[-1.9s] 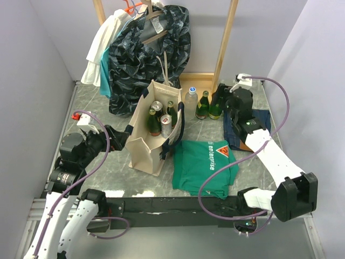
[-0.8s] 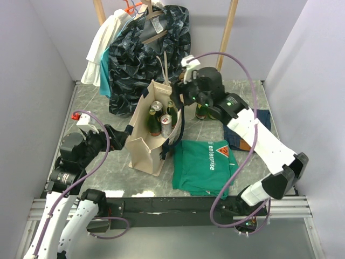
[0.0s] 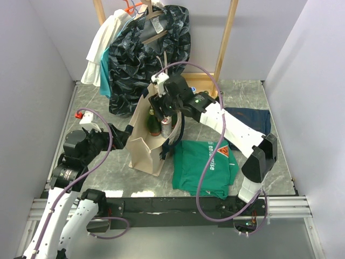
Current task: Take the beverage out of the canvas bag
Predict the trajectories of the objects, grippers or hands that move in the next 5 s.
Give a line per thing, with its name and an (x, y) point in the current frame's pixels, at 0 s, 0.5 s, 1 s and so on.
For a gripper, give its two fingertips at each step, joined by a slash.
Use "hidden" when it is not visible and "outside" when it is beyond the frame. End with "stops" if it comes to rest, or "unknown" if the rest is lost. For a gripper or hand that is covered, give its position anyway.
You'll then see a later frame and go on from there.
robot's right gripper: (154, 115)/(165, 106) (158, 128)/(169, 120) (146, 115)/(158, 107) (146, 115)/(158, 108) (147, 115)/(157, 109) (144, 113)/(153, 107) (146, 115)/(155, 109) (147, 115)/(155, 111) stops

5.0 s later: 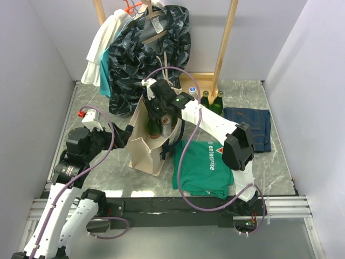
green glass bottle: (154, 126) (154, 126) (153, 126) (152, 125) (151, 122) (149, 115) (153, 111) (160, 109) (167, 107) (177, 105) (186, 103)
robot's right gripper: (149, 116)/(154, 113) (149, 115)/(154, 112) (149, 114)/(154, 111) (148, 114)/(153, 111) (146, 111)/(151, 107) (145, 101)/(149, 97) (147, 97)/(152, 93) (155, 93)/(160, 88) (161, 91)/(167, 87) (172, 91)/(178, 86) (182, 86)/(189, 82)

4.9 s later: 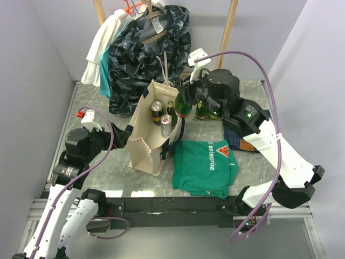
green glass bottle: (183, 103) (194, 103) (202, 107) (204, 112) (201, 116) (198, 116) (195, 117) (192, 119) (190, 119) (189, 118) (188, 117)
robot's right gripper: (179, 86)/(186, 82) (190, 85)/(197, 81) (200, 89)/(207, 87) (203, 96)/(209, 95) (200, 100)/(206, 99) (197, 102)/(203, 101) (194, 103)/(200, 102) (191, 105)/(197, 104) (188, 104)/(193, 103) (185, 103)/(190, 102) (184, 104)/(189, 103)

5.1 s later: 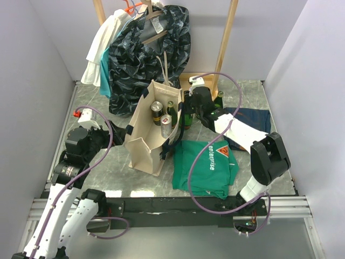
robot's left gripper: (109, 131)/(126, 129) (109, 131)/(126, 129) (109, 131)/(126, 129) (109, 131)/(126, 129) (109, 131)/(126, 129) (109, 131)/(126, 129) (109, 131)/(126, 129) (109, 131)/(126, 129) (110, 131)/(127, 129) (120, 131)/(135, 133) (126, 134)/(140, 139)
robot's right gripper: (184, 104)/(189, 103) (185, 104)/(191, 103) (184, 103)/(194, 101) (184, 103)/(195, 101) (185, 99)/(197, 98) (184, 95)/(198, 93) (174, 98)/(187, 92) (162, 115)/(172, 107) (166, 124)/(174, 115) (172, 131)/(180, 122) (171, 131)/(180, 122)

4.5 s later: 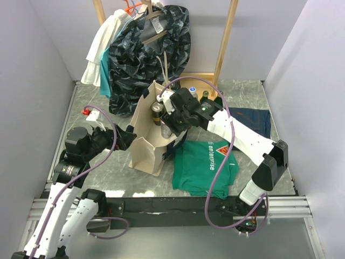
robot's left gripper: (121, 132)/(136, 134) (126, 134)/(140, 139) (127, 143)/(139, 145) (120, 145)/(135, 147) (115, 127)/(132, 128) (122, 130)/(137, 132) (126, 141)/(139, 141) (129, 148)/(139, 148) stops
robot's right gripper: (172, 131)/(180, 122) (171, 131)/(180, 122) (167, 133)/(176, 123) (164, 129)/(175, 120) (150, 112)/(163, 104) (154, 129)/(165, 121) (152, 142)/(163, 133) (157, 137)/(171, 127) (154, 122)/(169, 115) (156, 123)/(170, 117) (156, 121)/(172, 118)

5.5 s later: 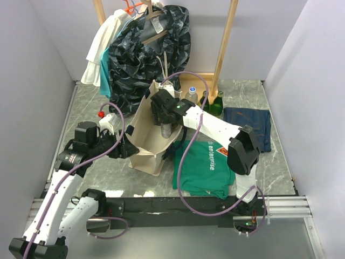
slim silver can: (166, 126) (166, 127) (166, 127) (165, 127) (166, 127) (166, 127) (166, 126) (165, 125) (161, 124) (155, 123) (158, 118)
robot's right gripper: (158, 120)/(173, 118) (158, 122)/(173, 120) (160, 122)/(171, 121) (160, 122)/(171, 121) (160, 122)/(171, 121) (161, 122)/(171, 120) (160, 121)/(171, 119) (159, 119)/(170, 117) (157, 119)/(169, 116) (149, 118)/(161, 115) (151, 116)/(163, 111)

